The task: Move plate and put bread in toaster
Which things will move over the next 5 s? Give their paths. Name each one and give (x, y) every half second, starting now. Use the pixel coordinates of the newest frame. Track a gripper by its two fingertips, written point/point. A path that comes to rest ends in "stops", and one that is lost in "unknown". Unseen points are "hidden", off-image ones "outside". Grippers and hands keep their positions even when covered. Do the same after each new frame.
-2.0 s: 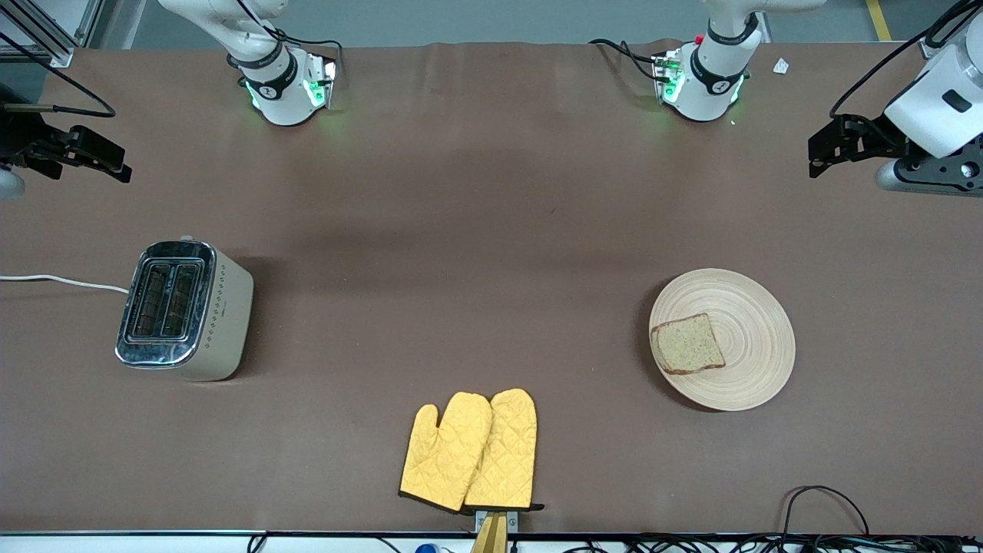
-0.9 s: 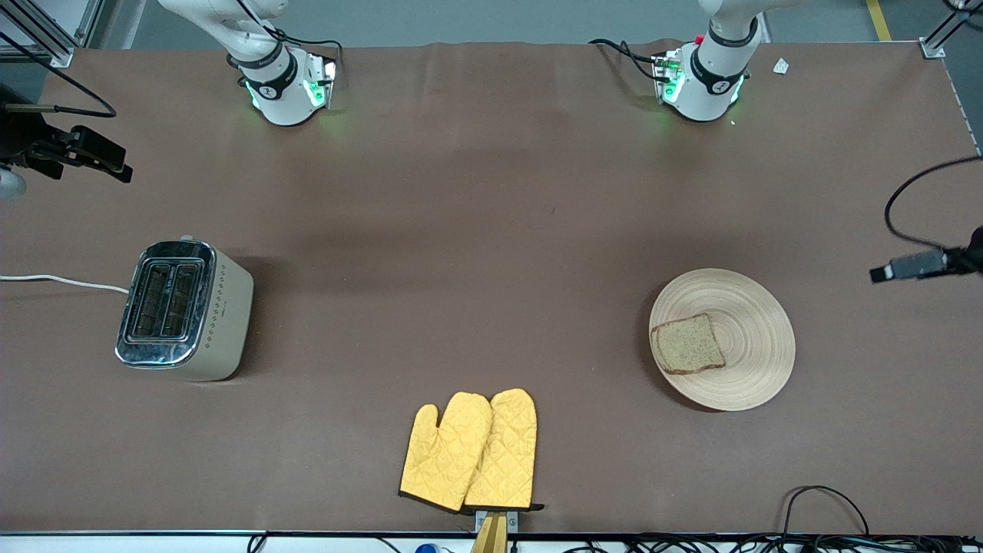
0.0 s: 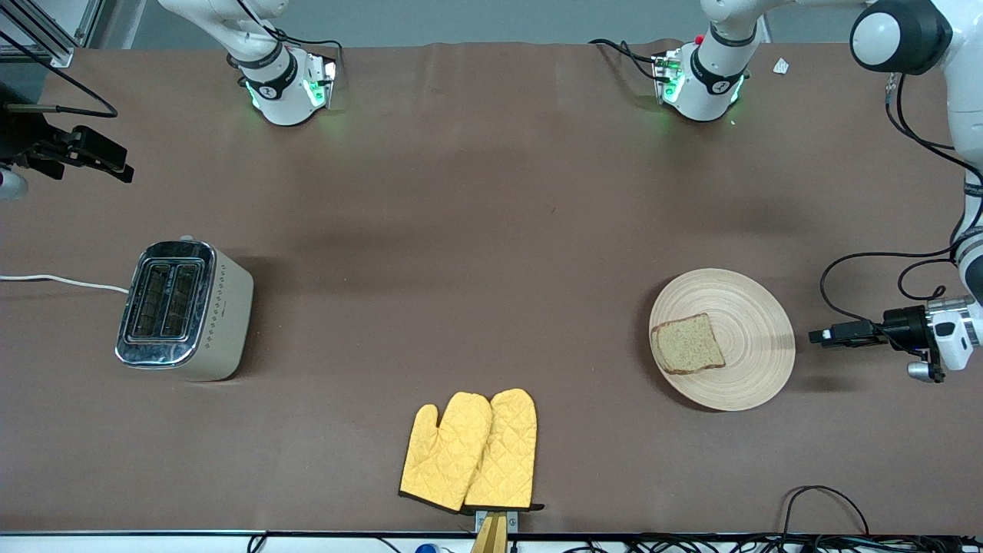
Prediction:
round wooden plate: (722, 339) (723, 339) (722, 337) (701, 335) (656, 328) (603, 316) (549, 304) (496, 292) (481, 290) stops
slice of bread: (688, 344) (689, 343) (688, 340) (664, 336) (617, 327) (566, 314) (515, 301) (463, 288) (450, 287) stops
robot's left gripper: (812, 339)/(823, 343) (789, 338)/(796, 344) (781, 342)/(782, 344) (766, 346)/(767, 348) (723, 348)/(724, 350) (650, 346)/(652, 348) (582, 325)/(583, 327) (542, 313)/(544, 314) (530, 309)/(535, 314) (569, 333)/(586, 345) (642, 347)/(672, 357)
robot's right gripper: (66, 174)/(130, 177) (74, 173)/(138, 175) (97, 173)/(159, 172) (186, 188)/(244, 183) (288, 239)/(338, 237) (316, 279)/(357, 283) (345, 287)/(383, 292) (377, 272)/(415, 282) (390, 265)/(427, 277) (405, 269)/(430, 277) (412, 272)/(430, 278)

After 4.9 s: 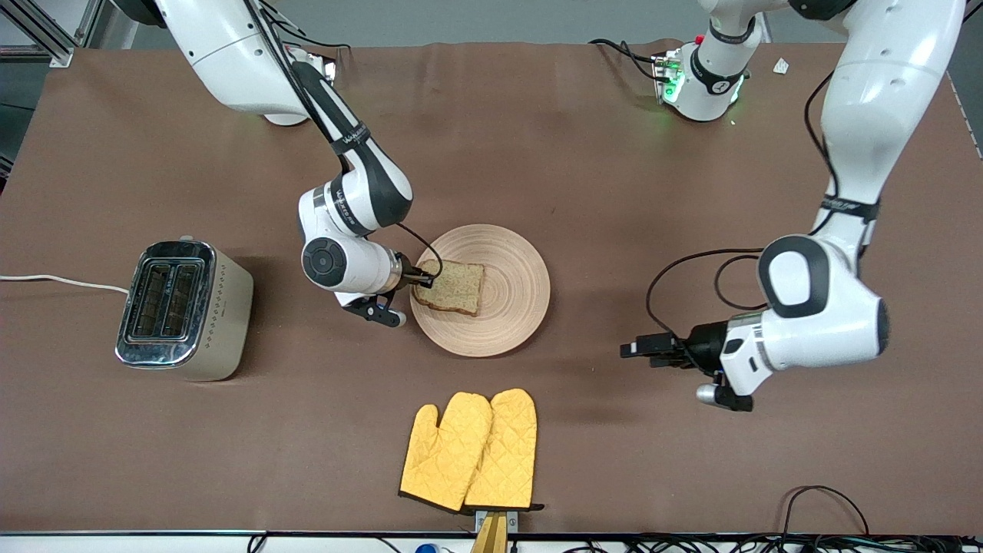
slice of bread: (450, 287) (452, 288) (453, 289) (413, 287) (335, 278) hidden hidden hidden hidden hidden hidden
robot's left gripper: (622, 352)/(649, 361) (726, 335)/(768, 345) (776, 287)/(834, 294) (815, 232)/(883, 236) (843, 190)/(915, 191) (837, 175)/(908, 175) (837, 175)/(909, 175) (832, 176)/(901, 177) stops
robot's right gripper: (410, 271)/(430, 278) (417, 272)/(430, 276) (423, 274)/(425, 275) (389, 269)/(390, 269) (312, 247)/(313, 248) (224, 255)/(226, 255) (173, 260)/(175, 260) (131, 257)/(133, 258) (113, 258)/(116, 258) (120, 269)/(122, 270) (133, 281)/(135, 282)

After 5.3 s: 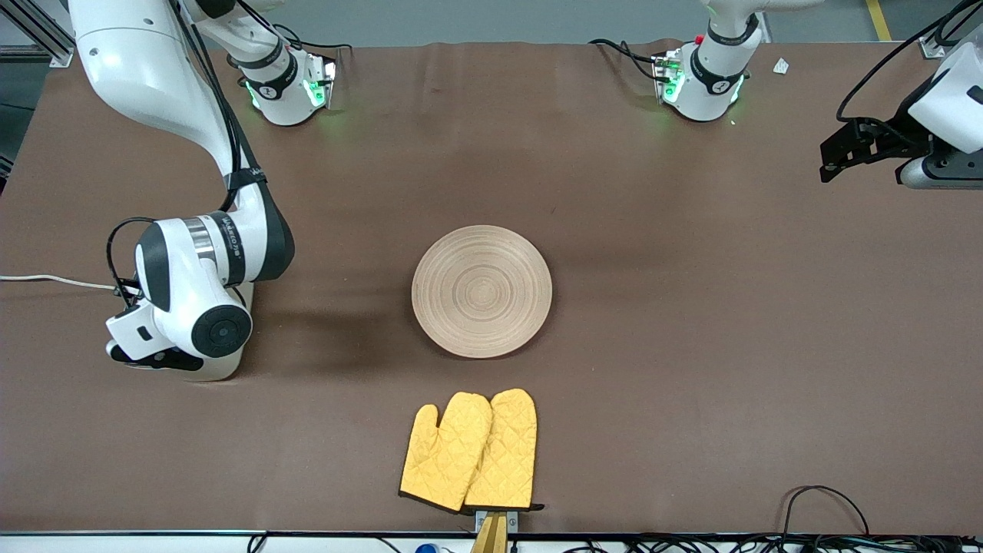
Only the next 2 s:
robot's right gripper: (146, 288)/(150, 289) (181, 289)/(222, 297) (151, 262)/(205, 277) (51, 197)/(111, 212) (59, 169)/(117, 183)

